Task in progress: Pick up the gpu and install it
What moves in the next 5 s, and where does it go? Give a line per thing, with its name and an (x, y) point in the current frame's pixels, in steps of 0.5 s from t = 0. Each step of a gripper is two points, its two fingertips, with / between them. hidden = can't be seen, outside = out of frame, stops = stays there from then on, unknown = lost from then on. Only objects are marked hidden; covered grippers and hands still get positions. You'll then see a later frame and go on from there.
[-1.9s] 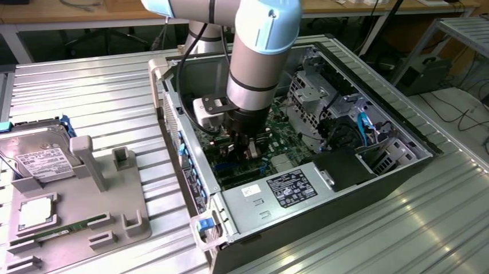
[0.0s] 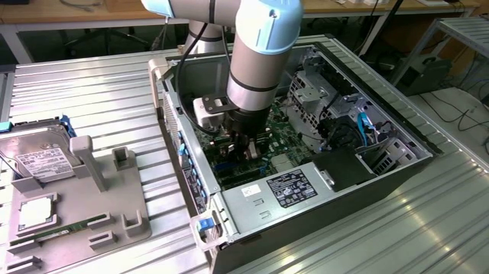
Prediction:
gripper: (234, 154)/(237, 161) (234, 154)/(237, 162) (234, 155)/(236, 162) (233, 155)/(236, 162) (233, 155)/(236, 162) (233, 155)/(236, 162) (234, 152)/(237, 159) (243, 154)/(246, 161) (241, 148)/(244, 155) (236, 152)/(239, 159) (236, 152)/(239, 159)

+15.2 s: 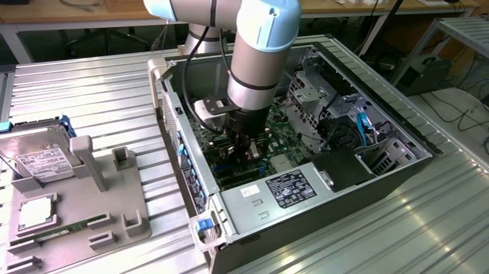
gripper: (233, 157)/(236, 164) (233, 157)/(236, 164) (233, 157)/(236, 164) (233, 158)/(236, 165) (232, 160)/(236, 167) (232, 160)/(236, 167) (232, 159)/(236, 166) (233, 152)/(238, 161) (235, 141)/(240, 151) (236, 134)/(241, 144) (238, 138)/(239, 140)

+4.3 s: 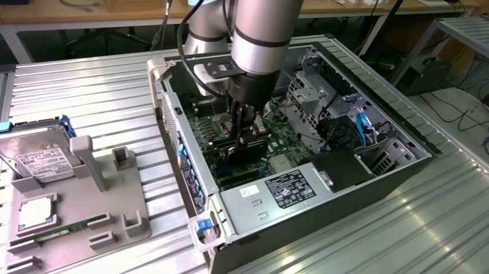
gripper: (236, 135)/(241, 145) (237, 135)/(240, 142) (238, 139)/(239, 139) (238, 139)/(239, 139) (238, 139)/(238, 139) (232, 140)/(232, 141) (225, 142)/(225, 143) (222, 144)/(222, 145) (220, 145)/(220, 145) (220, 147)/(220, 148) (219, 150)/(219, 150)

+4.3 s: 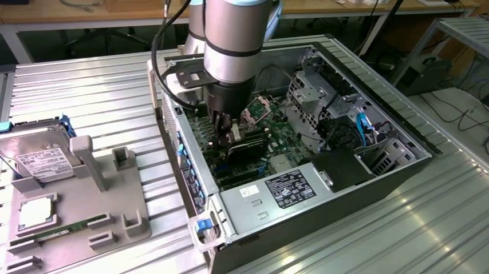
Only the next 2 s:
gripper: (220, 146)/(220, 146) (219, 150)/(219, 150) (219, 146)/(220, 147) (222, 143)/(222, 144) (231, 141)/(231, 141)

